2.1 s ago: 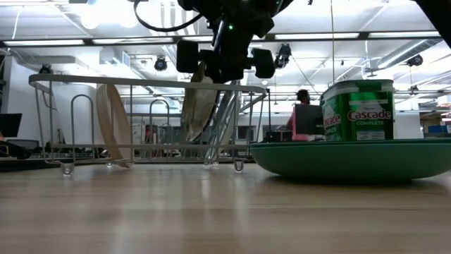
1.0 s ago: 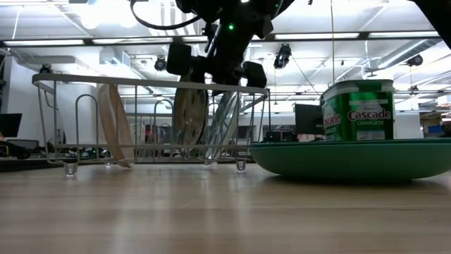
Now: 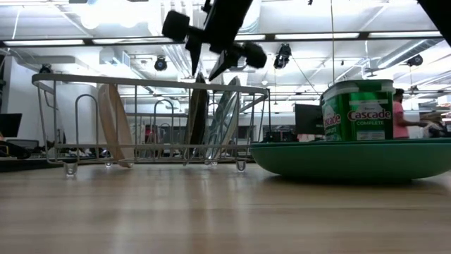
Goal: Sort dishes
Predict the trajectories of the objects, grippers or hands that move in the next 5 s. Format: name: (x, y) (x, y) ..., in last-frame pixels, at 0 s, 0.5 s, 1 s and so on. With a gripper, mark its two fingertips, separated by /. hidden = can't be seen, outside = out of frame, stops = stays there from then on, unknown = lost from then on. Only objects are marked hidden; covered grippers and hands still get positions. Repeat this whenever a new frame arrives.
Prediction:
green plate: (354, 157) (354, 157) (354, 157) (354, 157) (354, 157) (354, 157) (354, 157) (356, 155) (353, 136) (338, 86) (323, 37)
green plate: (352, 162) (352, 162) (352, 162) (352, 162) (352, 162) (352, 162) (353, 162) (354, 162) (353, 163) (358, 163) (364, 163)
robot's right gripper: (194, 75)/(208, 80) (221, 44)/(235, 46) (262, 8)/(270, 12) (331, 34)/(337, 38) (380, 108)/(388, 108) (371, 135)/(378, 135) (364, 156)/(368, 154) (361, 148)/(361, 148) (367, 132)/(367, 132) (361, 99)/(361, 99) (341, 52)/(341, 52)

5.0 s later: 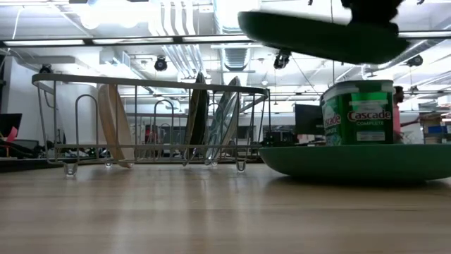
green plate: (323, 37) (260, 30) (218, 21) (209, 9) (201, 0) (197, 0) (196, 0) (197, 0) (199, 0) (195, 0) (174, 0)
robot's right gripper: (341, 52)/(341, 52) (299, 21)/(299, 21) (257, 1)/(257, 1) outside outside outside outside outside outside outside outside

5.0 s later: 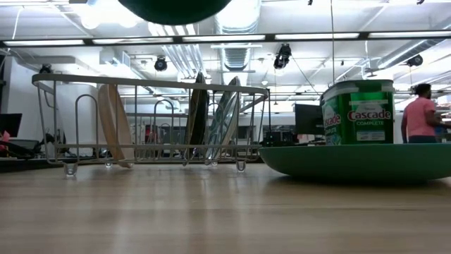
green plate: (174, 0) hidden hidden hidden (167, 0) (176, 0) (175, 29) (175, 52) (176, 61) (177, 63) (173, 67)
robot's right gripper: outside outside outside outside outside outside (191, 29)/(195, 30) (198, 59)/(201, 61) (198, 68)/(201, 69) (201, 75)/(204, 76) (198, 75)/(201, 76)

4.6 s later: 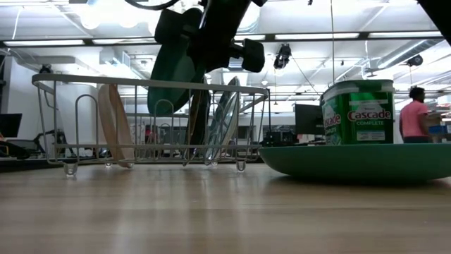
green plate: (177, 64) (172, 68) (167, 72) (165, 75) (164, 79) (163, 83) (161, 81) (162, 69) (157, 81) (159, 72) (160, 83)
robot's right gripper: (201, 75)/(204, 76) (196, 75)/(199, 76) (193, 79)/(197, 79) (193, 78)/(196, 79) (188, 86)/(191, 87) (182, 89)/(189, 91) (181, 83)/(185, 84) (183, 68)/(187, 68) (177, 84)/(182, 84) (180, 71)/(183, 71) (180, 80)/(184, 80)

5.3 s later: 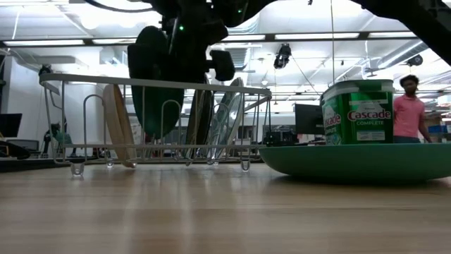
green plate: (157, 83) (163, 88) (162, 91) (157, 102) (148, 103) (133, 107) (123, 109) stops
robot's left gripper: outside outside outside outside outside outside outside (127, 8)/outside (95, 50)/(106, 47) (101, 53)/(101, 54) (93, 55)/(93, 55)
robot's right gripper: (174, 84)/(181, 84) (164, 85)/(179, 87) (152, 85)/(173, 90) (149, 92)/(173, 100) (156, 71)/(179, 82) (183, 22)/(199, 29) (132, 29)/(136, 30) (168, 49)/(168, 49) (224, 43)/(224, 43) (250, 58)/(250, 58) (266, 69)/(266, 69)

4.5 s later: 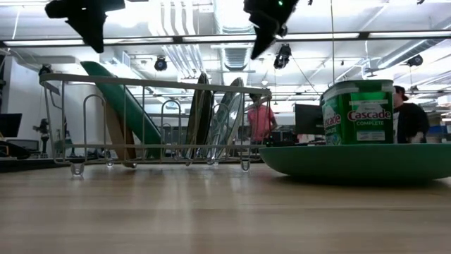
green plate: (123, 109) (123, 109) (123, 109) (124, 109) (129, 107) (148, 103) (140, 106) (133, 108) (127, 110) stops
robot's left gripper: (101, 53)/(101, 54) (93, 55)/(93, 55) (80, 64)/(80, 64) (79, 73)/(79, 73) (91, 75)/(91, 75) (128, 59)/(128, 59) (154, 54)/(154, 54) (157, 51)/(157, 51) (142, 47)/(142, 47) (112, 51)/(112, 51) (83, 65)/(83, 65)
robot's right gripper: (250, 58)/(250, 58) (266, 69)/(266, 69) (268, 71)/(268, 71) (268, 71)/(268, 71) (268, 71)/(268, 71) (268, 71)/(268, 71) (273, 82)/(273, 82) (271, 82)/(271, 82) (273, 87)/(273, 87) (276, 92)/(276, 92) (247, 67)/(247, 68)

